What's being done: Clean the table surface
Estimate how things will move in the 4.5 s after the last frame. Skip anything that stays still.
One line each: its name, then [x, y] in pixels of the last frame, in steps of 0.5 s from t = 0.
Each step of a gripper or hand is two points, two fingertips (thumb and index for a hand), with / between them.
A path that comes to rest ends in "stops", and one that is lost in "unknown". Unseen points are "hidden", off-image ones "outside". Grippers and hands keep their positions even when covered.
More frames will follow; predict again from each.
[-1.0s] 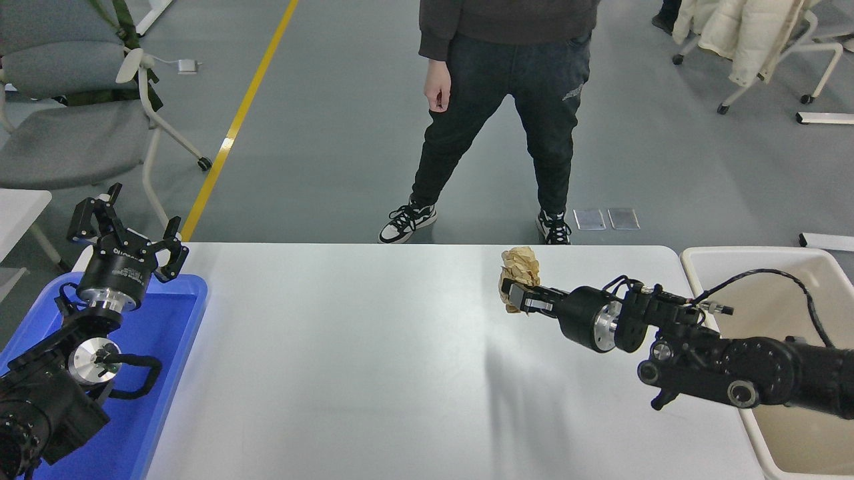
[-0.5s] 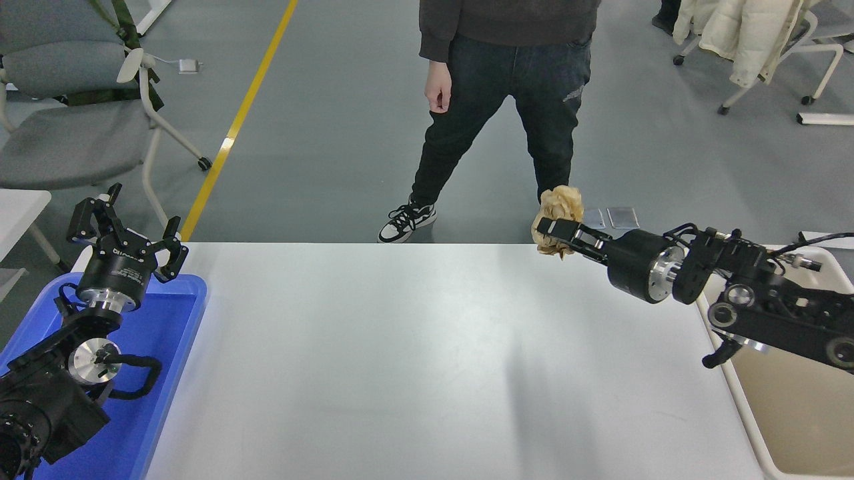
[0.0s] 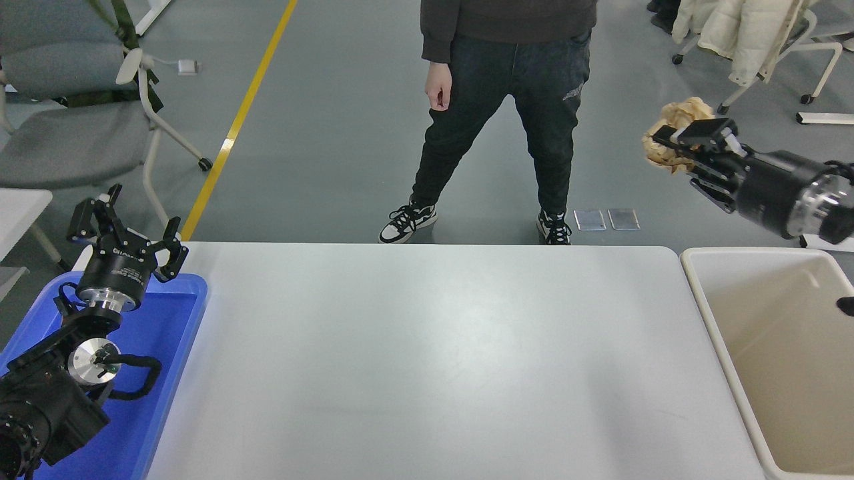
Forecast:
crumpled brown paper ball: [678, 135] [808, 137] hidden hidden [831, 349] [817, 346] [788, 356] hidden hidden hidden
left hand: [447, 104]/[442, 109] [448, 101]/[443, 107] [452, 100]/[447, 105] [438, 79]/[433, 84] [466, 112]/[460, 117] [456, 104]/[451, 110] [449, 101]/[444, 106] [460, 100]/[455, 105] [460, 99]/[455, 104] [454, 101]/[448, 107]
right hand: outside outside outside [643, 25]/[649, 31] [596, 85]/[604, 91] [586, 95]/[594, 99] [578, 100]/[586, 104] stops
robot's right gripper: [662, 134]/[662, 134] [815, 134]/[815, 134] outside outside [835, 342]/[835, 342] [817, 340]/[817, 340] [819, 312]/[808, 362] [830, 309]/[817, 357] [834, 258]/[791, 298] [704, 214]/[656, 247]

